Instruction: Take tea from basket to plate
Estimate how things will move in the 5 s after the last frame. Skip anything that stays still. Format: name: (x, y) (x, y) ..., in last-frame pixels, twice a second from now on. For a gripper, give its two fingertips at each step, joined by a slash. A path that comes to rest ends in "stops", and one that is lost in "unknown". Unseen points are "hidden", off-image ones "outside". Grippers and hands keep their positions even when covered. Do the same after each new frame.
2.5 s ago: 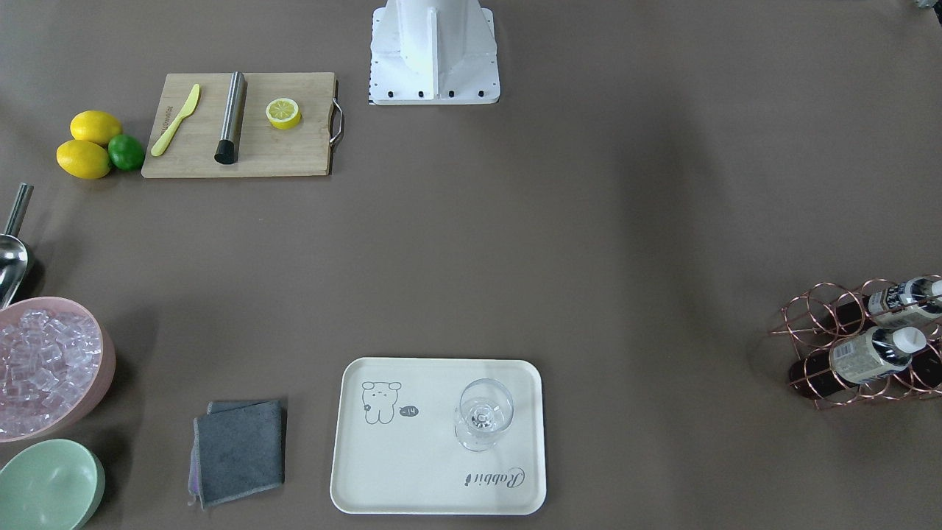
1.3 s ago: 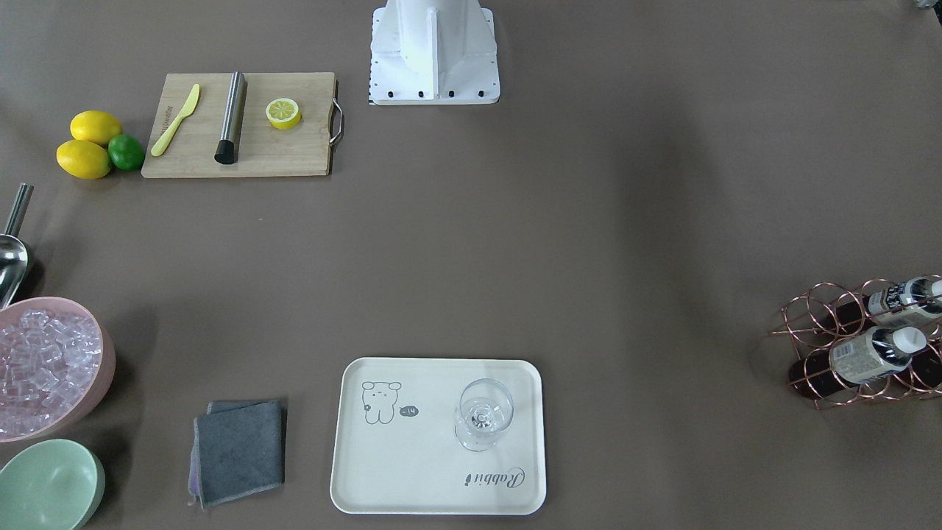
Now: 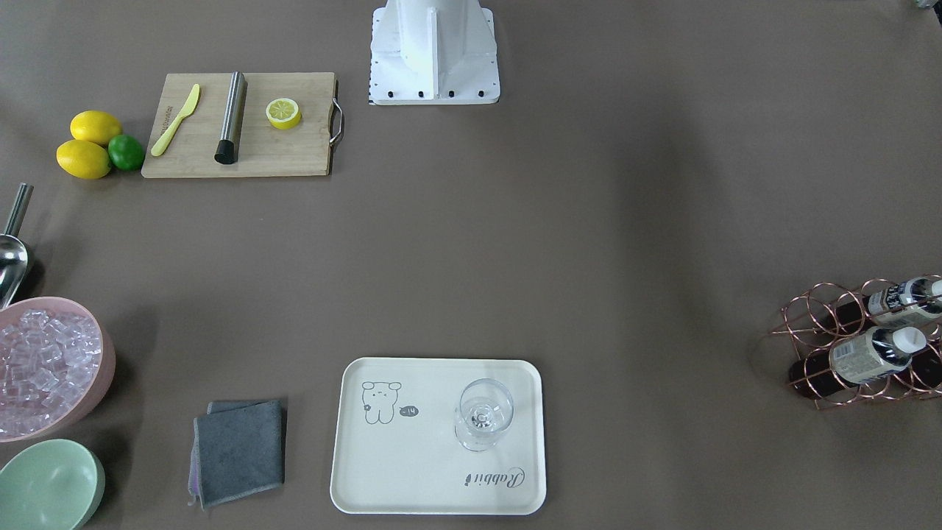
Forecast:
copper wire bottle basket: (876, 339) (876, 339) (876, 339) (876, 339) (876, 339) (876, 339) (876, 339) (876, 338) (865, 328) (827, 298) (756, 269)
white-capped tea bottle: (858, 361) (858, 361) (858, 361) (858, 361) (858, 361) (858, 361) (858, 361) (858, 361) (847, 354) (799, 331) (719, 305)
white-capped tea bottle: (888, 306) (888, 306) (888, 306) (888, 306) (888, 306) (888, 306) (888, 306) (887, 306) (876, 294) (833, 261) (759, 231)
white-capped tea bottle: (940, 361) (940, 361) (940, 361) (940, 361) (940, 361) (940, 361) (940, 361) (940, 360) (935, 345) (909, 315) (842, 286)
robot's left gripper: outside outside outside outside outside outside outside outside outside outside (882, 200)/(868, 183)

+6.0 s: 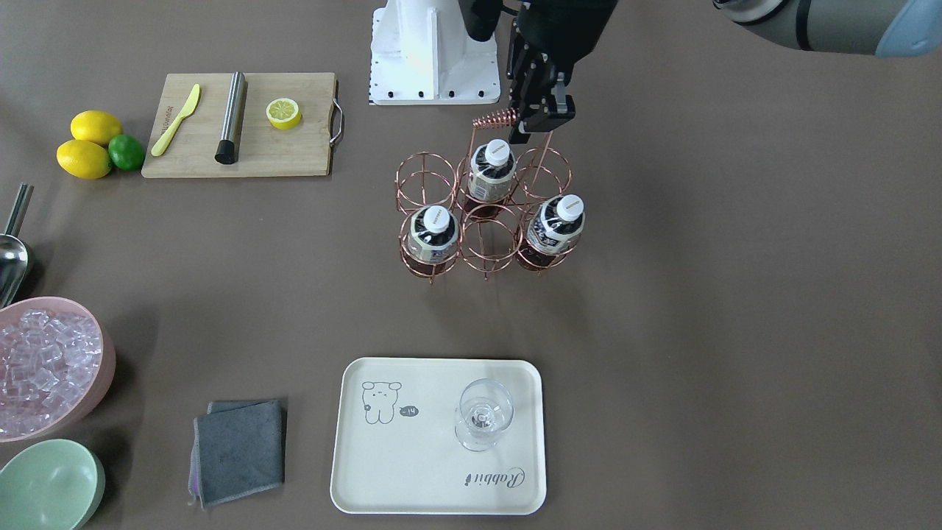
copper wire bottle basket: (484, 209) (460, 200) (439, 193) (441, 196) stops
white-capped tea bottle: (431, 240) (404, 228) (380, 218) (382, 219) (384, 220) (386, 221) (386, 220) (387, 220) (387, 219) (385, 216) (375, 206)
white-capped tea bottle: (490, 178) (464, 172) (442, 167) stops
white-capped tea bottle: (552, 231) (523, 225) (498, 219) stops
robot's left gripper: (510, 148)/(506, 133) (456, 132)/(455, 118) (438, 135)/(437, 122) (439, 139)/(438, 127) (443, 144)/(442, 131) (443, 141)/(442, 129) (445, 137)/(444, 124) (445, 137)/(444, 124) (451, 141)/(450, 129) stops
robot's right gripper: outside outside (19, 222)/outside (181, 227)/(120, 271) (303, 203)/(245, 252) (352, 185)/(298, 228) (383, 163)/(333, 203) (397, 158)/(349, 197) (408, 174)/(362, 209) (408, 194)/(380, 216) (407, 178)/(389, 192)

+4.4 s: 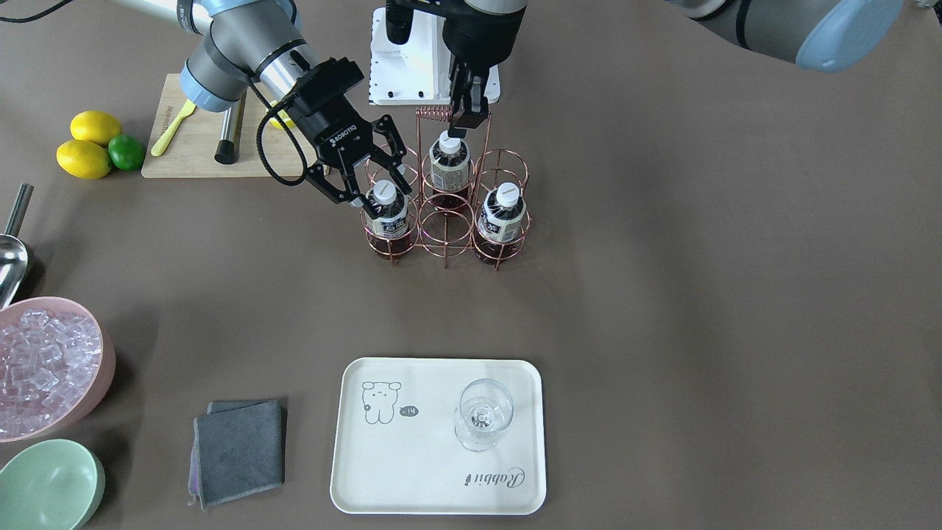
copper wire bottle basket: (446, 200) (445, 201) (445, 203) (445, 203) (445, 204) (446, 205) (456, 220) (492, 249) (575, 261) (692, 294) (784, 310)
white-capped tea bottle: (387, 218) (377, 208) (366, 197) (326, 221) (284, 280) (302, 372) (331, 427) (369, 420) (380, 412) stops
white-capped tea bottle: (449, 169) (447, 171) (445, 172) (445, 172) (446, 173) (449, 176) (461, 191) (499, 216) (583, 222) (700, 254) (800, 275)
white-capped tea bottle: (502, 221) (502, 221) (502, 221) (502, 221) (503, 222) (506, 228) (519, 244) (565, 270) (659, 278) (783, 309) (864, 336)
robot's left gripper: (452, 143)/(451, 130) (452, 143)/(451, 130) (452, 142)/(451, 130) (451, 142)/(450, 129) (451, 142)/(450, 130) (458, 148)/(457, 136) (477, 159)/(474, 146) (529, 172)/(524, 159) (649, 188)/(639, 172) (820, 219)/(806, 202) outside
robot's right gripper: (410, 191)/(374, 218) (407, 184)/(390, 198) (392, 160)/(372, 176) (354, 166)/(329, 184) (274, 257)/(244, 275) (245, 387)/(216, 408) (347, 424)/(319, 442) (384, 414)/(358, 429) (395, 408)/(369, 423) (413, 384)/(347, 422) (386, 351)/(316, 395)

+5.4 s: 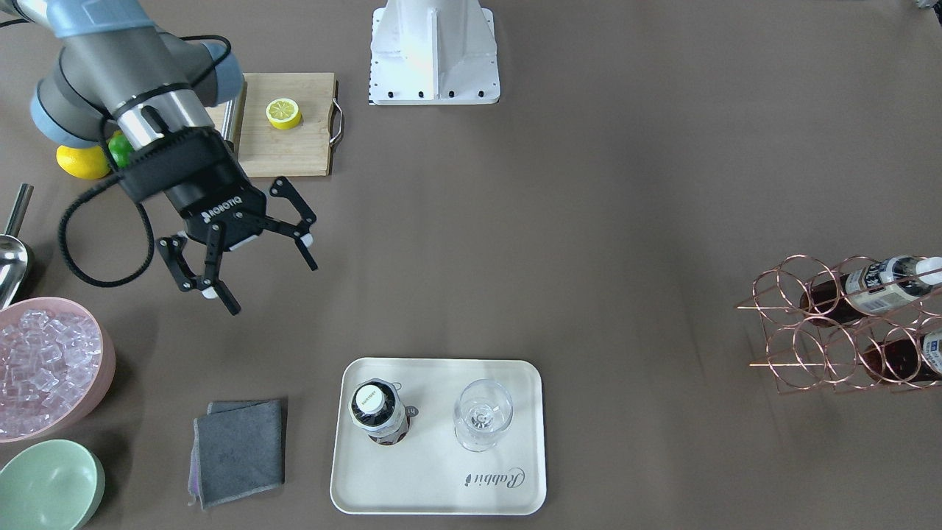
copper wire bottle basket: (851, 321) (869, 344) (880, 357) (878, 353) (876, 349) (872, 343) (869, 337) stops
white-capped tea bottle: (871, 290) (888, 313) (897, 326) (895, 322) (891, 316) (888, 306) (884, 296) stops
white-capped tea bottle: (923, 355) (934, 377) (940, 388) (940, 384) (940, 377) (938, 368) (936, 359) stops
robot's right gripper: (315, 273)/(243, 314) (162, 236)/(93, 262) outside outside outside outside outside outside stops

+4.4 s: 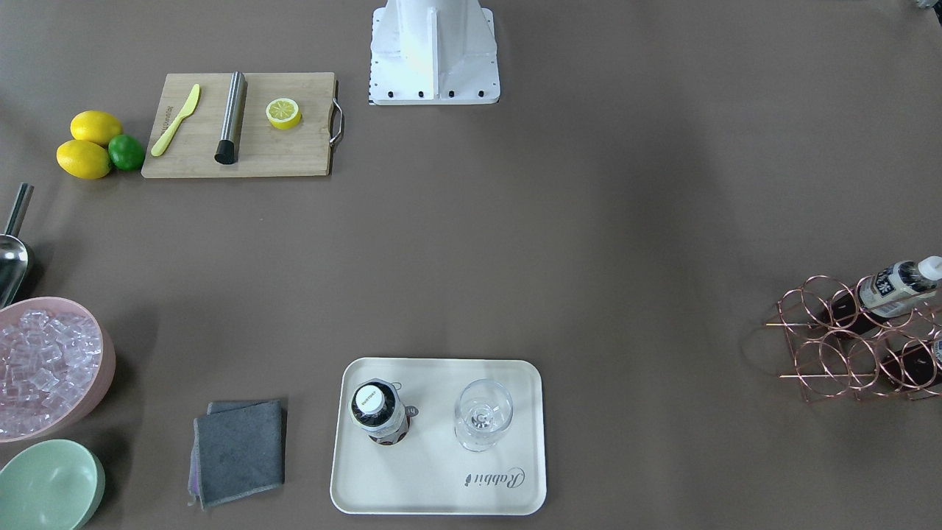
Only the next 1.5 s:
robot's left gripper: outside outside outside/(937, 167) outside/(934, 166)

